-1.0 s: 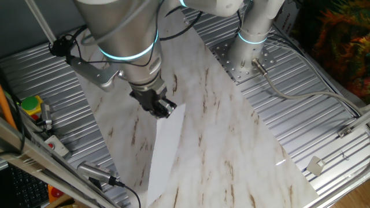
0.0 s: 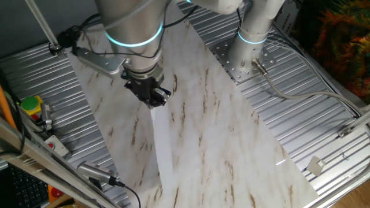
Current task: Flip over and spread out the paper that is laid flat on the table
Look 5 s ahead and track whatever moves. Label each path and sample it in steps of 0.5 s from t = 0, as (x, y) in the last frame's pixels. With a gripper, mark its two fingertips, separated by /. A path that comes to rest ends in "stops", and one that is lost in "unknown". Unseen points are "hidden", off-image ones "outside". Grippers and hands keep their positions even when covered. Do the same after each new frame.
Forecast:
white sheet of paper: (163, 142) (154, 143) (147, 135) (143, 131) (142, 132) (141, 134) (138, 138) (139, 139) (143, 139) (146, 140) (167, 142)
gripper: (150, 105)/(150, 105) (143, 101)/(143, 101) (136, 97)/(136, 97) (136, 96)/(136, 96) (137, 95)/(137, 95) (136, 99)/(136, 99) (136, 103)/(136, 103) (137, 102)/(137, 102) (138, 100)/(138, 100) (139, 100)/(137, 100) (143, 101)/(132, 98)

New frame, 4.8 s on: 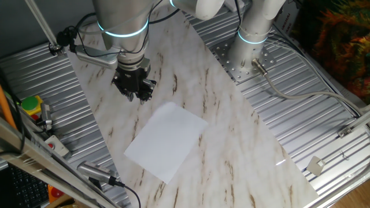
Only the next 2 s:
gripper: (139, 101)/(136, 100) (144, 101)/(132, 98) (144, 101)/(133, 98) (147, 102)/(136, 98) (150, 102)/(145, 99)

